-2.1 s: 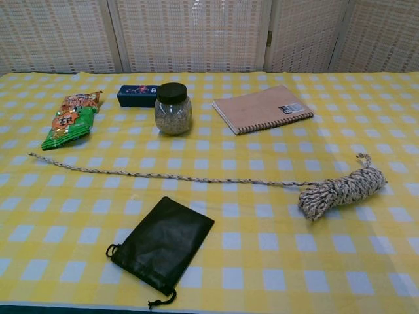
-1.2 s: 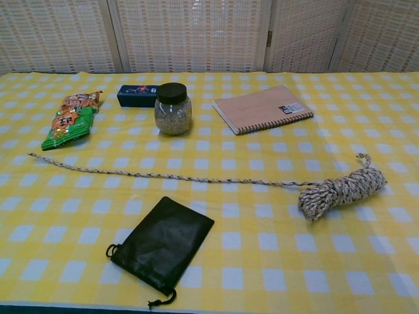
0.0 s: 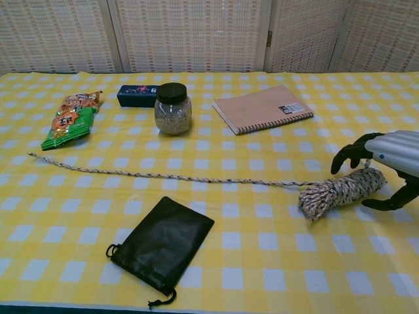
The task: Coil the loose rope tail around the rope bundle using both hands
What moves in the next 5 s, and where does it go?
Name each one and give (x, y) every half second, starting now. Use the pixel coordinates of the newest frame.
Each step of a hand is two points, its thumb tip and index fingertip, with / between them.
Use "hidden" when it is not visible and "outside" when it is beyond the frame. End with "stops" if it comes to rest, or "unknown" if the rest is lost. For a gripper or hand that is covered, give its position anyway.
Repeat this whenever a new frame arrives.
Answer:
speckled rope bundle: (334, 192) (334, 192) (329, 189) (329, 158) (320, 140) (314, 128) (318, 127) (319, 129) (319, 130) (320, 131) (312, 118)
left robot hand: outside outside outside outside (37, 159)/(53, 136) (44, 163)/(56, 145) (53, 162)/(61, 152) (60, 166)/(66, 158) (62, 166)/(63, 162) (63, 164)/(64, 161) (59, 130)/(60, 127)
right robot hand: (363, 203)/(333, 173) (358, 200)/(339, 179) (350, 196)/(340, 178) (348, 166)/(340, 147) (341, 147)/(332, 127) (334, 134)/(326, 115) (337, 134)/(330, 116) (339, 136)/(332, 118) (338, 138)/(331, 119) (340, 139)/(333, 120) (336, 128)/(330, 106)

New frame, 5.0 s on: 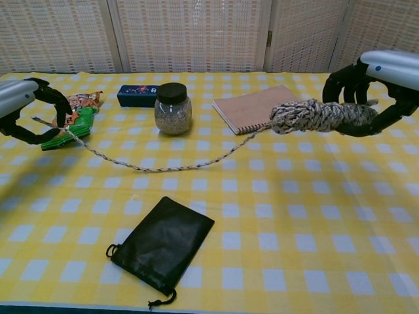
speckled rope bundle: (312, 118) (234, 143) (169, 160) (153, 121) (174, 61) (208, 33) (222, 41) (207, 69) (180, 105) (154, 108) (176, 65)
left robot hand: (59, 130)/(60, 127) (73, 38)/(78, 34) outside outside (79, 49)/(84, 44) (49, 106)/(52, 101) (56, 114)/(57, 109) (76, 83)/(77, 78) (107, 37)/(108, 32) (141, 8)/(144, 5) (111, 37)/(114, 31)
right robot hand: (336, 128)/(330, 106) (264, 158)/(253, 129) (196, 173)/(190, 146) (167, 138)/(170, 111) (173, 72)/(186, 48) (201, 32)/(218, 9) (221, 42)/(235, 10) (216, 80)/(226, 43) (196, 126)/(201, 88) (165, 125)/(171, 97) (176, 77)/(191, 64)

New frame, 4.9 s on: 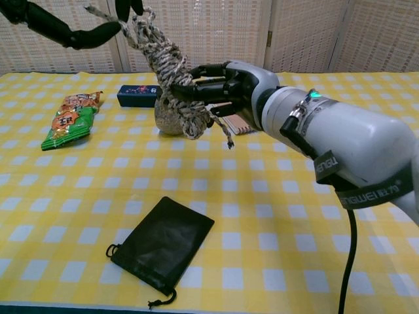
speckled rope bundle: (170, 73) (204, 33) (219, 23) (202, 44) (171, 80) (150, 110) (136, 118) (140, 93) (156, 69) (166, 45) (160, 37)
left robot hand: (120, 26)/(123, 20) (75, 83)/(78, 78) (60, 101)/(64, 96) (72, 93)/(75, 88) (96, 74)/(99, 70) (124, 49)/(128, 45) (137, 39)/(141, 34) (122, 43)/(125, 37) (104, 50)/(107, 46) (91, 63)/(94, 58) (94, 84)/(96, 79)
right robot hand: (171, 89)/(186, 74) (196, 31)/(213, 25) (215, 20)/(232, 9) (210, 57)/(219, 30) (189, 100)/(192, 63) (169, 128)/(169, 96) (147, 134)/(153, 107) (141, 105)/(156, 88) (154, 80)/(172, 69) (165, 57)/(183, 47) (155, 42)/(172, 26)

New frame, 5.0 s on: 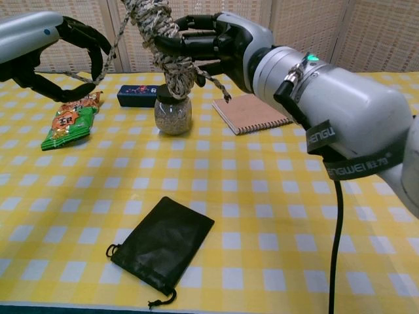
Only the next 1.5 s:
speckled rope bundle: (160, 37) (162, 37) (190, 33) (224, 31)
left robot hand: (94, 84)/(96, 79) (92, 94)/(111, 75) (40, 100)/(55, 57) outside
right robot hand: (155, 42)/(172, 26) (162, 48)/(176, 29) (190, 45)/(204, 22) (224, 42)/(238, 17)

